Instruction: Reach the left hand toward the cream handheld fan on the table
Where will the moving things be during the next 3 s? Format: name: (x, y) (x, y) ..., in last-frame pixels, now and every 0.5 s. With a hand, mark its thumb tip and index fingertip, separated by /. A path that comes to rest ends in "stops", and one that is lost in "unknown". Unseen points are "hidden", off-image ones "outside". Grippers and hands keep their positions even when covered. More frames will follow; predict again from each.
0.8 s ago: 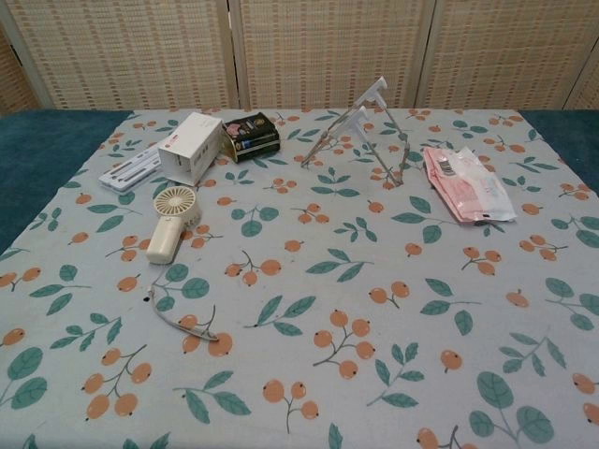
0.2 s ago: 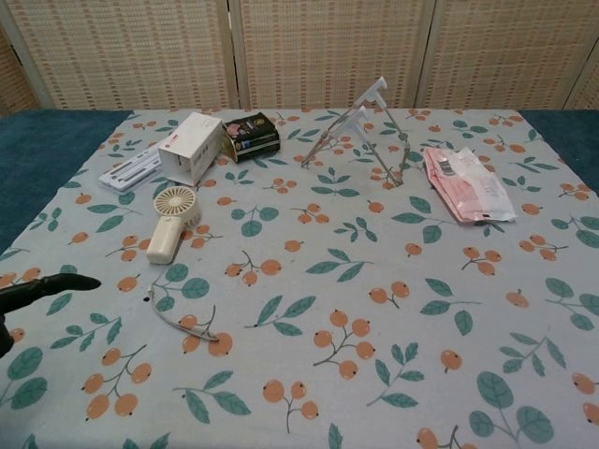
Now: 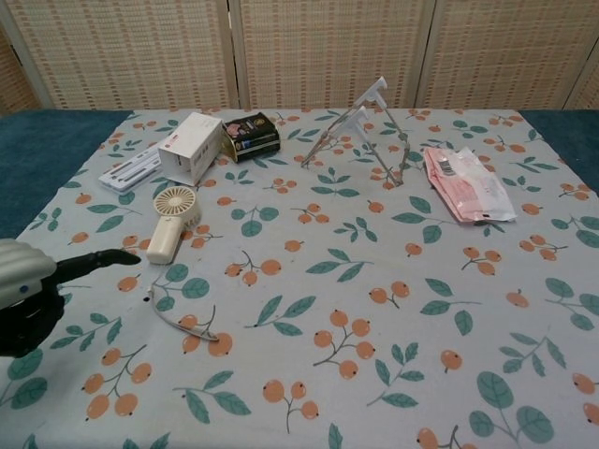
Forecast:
left robot hand: (51, 319)/(141, 260) (90, 268)/(162, 217) (104, 257)/(169, 212) (105, 259)/(168, 217) (105, 262)/(170, 218) (104, 263)/(169, 219) (106, 248)/(173, 201)

